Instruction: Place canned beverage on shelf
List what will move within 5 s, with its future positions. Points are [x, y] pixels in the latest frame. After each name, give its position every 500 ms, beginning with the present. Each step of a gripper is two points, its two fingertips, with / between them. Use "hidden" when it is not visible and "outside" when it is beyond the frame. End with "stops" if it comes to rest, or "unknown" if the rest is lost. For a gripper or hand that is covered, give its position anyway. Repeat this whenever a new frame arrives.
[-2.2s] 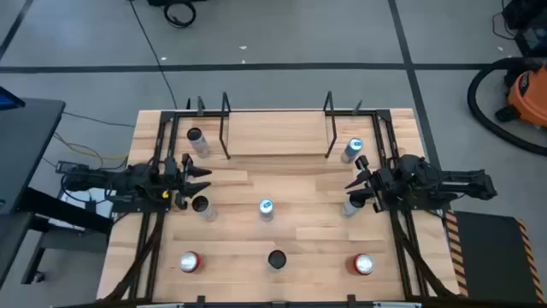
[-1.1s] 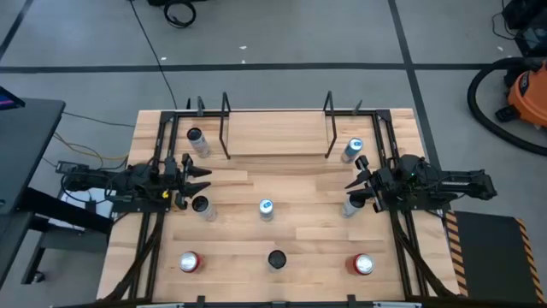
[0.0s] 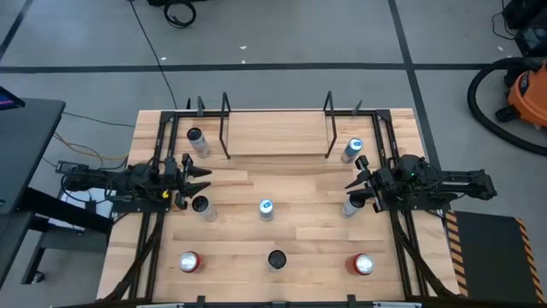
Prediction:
robot's left gripper: [212, 173]/[211, 183] [212, 173]/[211, 183] [212, 173]/[211, 183] [212, 174]/[211, 184] [212, 172]/[211, 183] [212, 171]/[211, 184] [212, 168]/[211, 191] [211, 164]/[210, 186] [209, 160]/[210, 181] [210, 157]/[211, 179] [200, 130]/[211, 151]

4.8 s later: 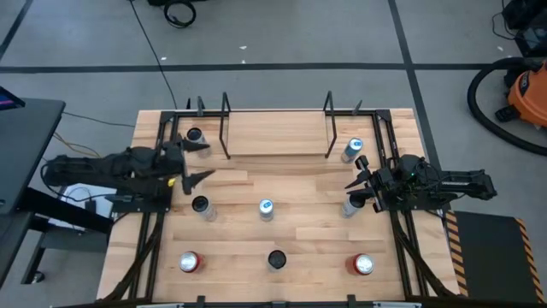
robot's left gripper: [210, 145]/[216, 168] [187, 121]/[203, 138] [184, 118]/[202, 131] [187, 120]/[204, 133] [188, 122]/[205, 136] [189, 126]/[205, 140] [190, 131]/[205, 144] [190, 132]/[205, 146] [191, 133]/[203, 145] [193, 133]/[203, 144] [193, 129]/[203, 140]

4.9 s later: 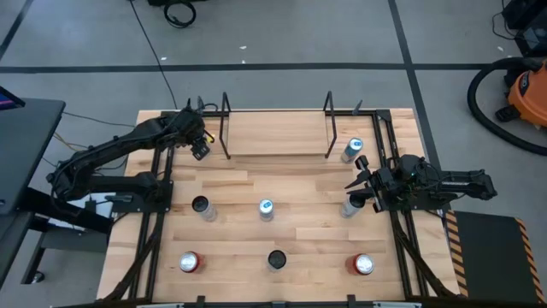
clear can with black lid: [197, 139] [196, 130] [201, 122] [205, 114] [210, 106] [227, 105] [235, 108] [234, 108] [238, 111] stops
robot's left gripper: [194, 130]/[203, 141] [191, 120]/[202, 132] [188, 105]/[200, 117] [187, 95]/[200, 107] [198, 92]/[210, 104] [216, 93]/[227, 106] [229, 95]/[239, 108] [227, 94]/[237, 105] [232, 98]/[242, 108] stops

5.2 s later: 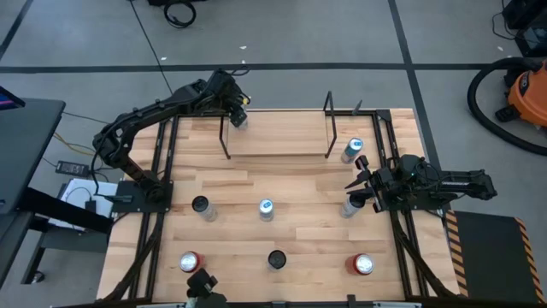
robot's left gripper: [233, 100]/[243, 111] [233, 99]/[243, 111] [233, 91]/[244, 103] [232, 89]/[242, 103] [213, 99]/[222, 115] [202, 122]/[208, 140] [204, 138]/[208, 156] [217, 149]/[220, 166] stops

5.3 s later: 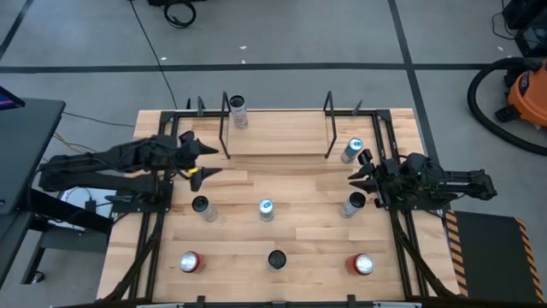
robot's right gripper: [349, 182]/[347, 177] [352, 190]/[346, 176] [353, 193]/[345, 174] [357, 190]/[348, 171] [360, 184]/[351, 165] [361, 179]/[352, 161] [363, 161]/[361, 145] [363, 163]/[363, 149] [358, 179]/[357, 167] [357, 183]/[350, 169] [370, 181]/[357, 163]

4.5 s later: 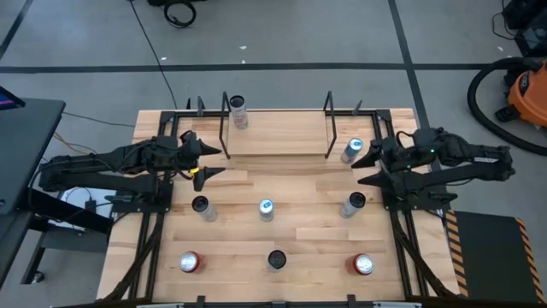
robot's right gripper: [357, 183]/[350, 169] [370, 181]/[357, 163] [374, 186]/[360, 162] [367, 189]/[352, 169] [363, 198]/[350, 179] [359, 194]/[354, 176] [351, 204]/[351, 189] [359, 206]/[363, 192] [359, 207]/[366, 194] [355, 212]/[365, 198] [351, 209]/[362, 195]

